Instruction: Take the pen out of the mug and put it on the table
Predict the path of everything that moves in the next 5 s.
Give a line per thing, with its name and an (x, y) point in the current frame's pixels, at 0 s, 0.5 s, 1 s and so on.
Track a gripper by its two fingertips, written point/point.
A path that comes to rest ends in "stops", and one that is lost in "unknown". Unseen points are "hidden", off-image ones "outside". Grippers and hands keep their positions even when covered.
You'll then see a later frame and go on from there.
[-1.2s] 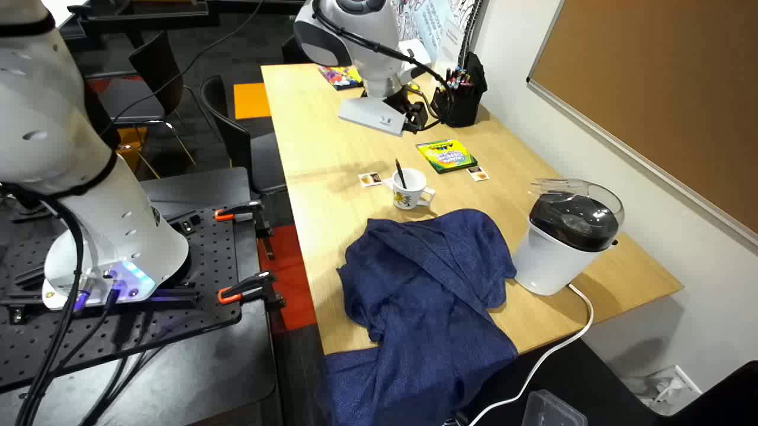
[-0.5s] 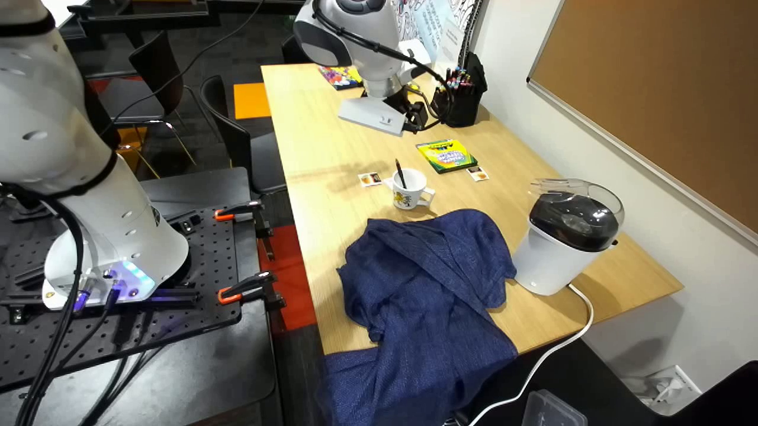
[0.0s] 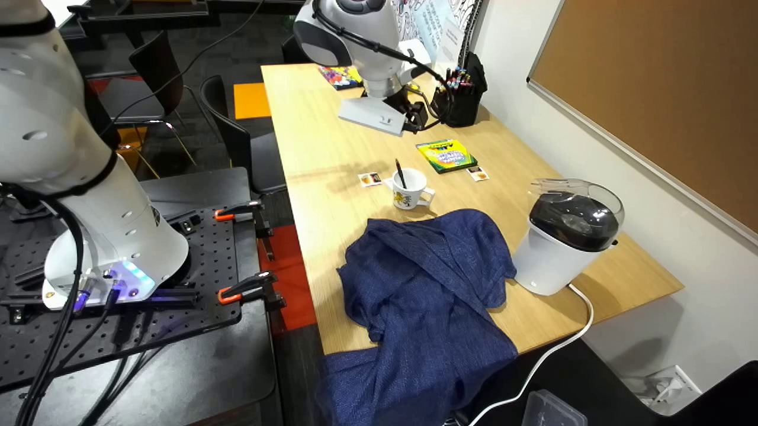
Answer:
gripper: (415, 132)/(383, 123) (417, 131)/(384, 123) (408, 143)/(375, 136) (400, 157)/(365, 152) (407, 155)/(373, 155) (406, 157)/(375, 159) (410, 159)/(381, 163) (413, 163)/(384, 166) (411, 167)/(389, 170) (407, 168)/(400, 169) (406, 165)/(402, 165)

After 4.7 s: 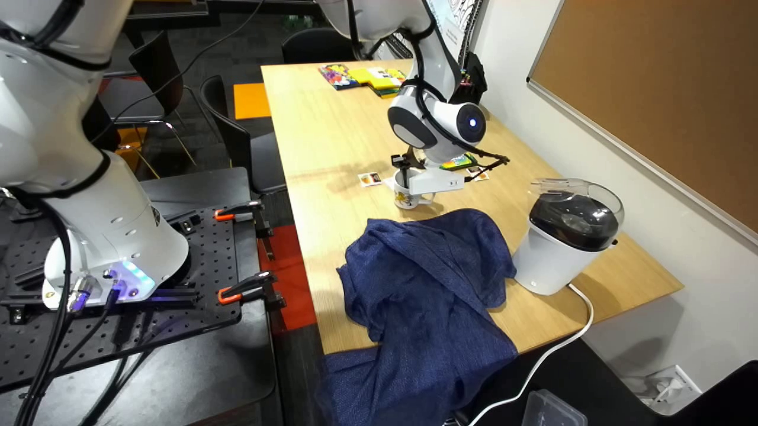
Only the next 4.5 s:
black pen: (406, 180) (406, 169) (409, 148) (404, 132) (398, 120) (378, 135) (357, 165) (335, 196) (345, 217) (347, 224)
gripper: (405, 168)/(402, 168) (406, 158)/(403, 159) (409, 132)/(405, 132) (405, 115)/(401, 116) (404, 99)/(400, 99) (390, 113)/(386, 112) (364, 154)/(361, 152) (351, 184)/(348, 182) (353, 196)/(349, 192) (360, 204)/(345, 188)

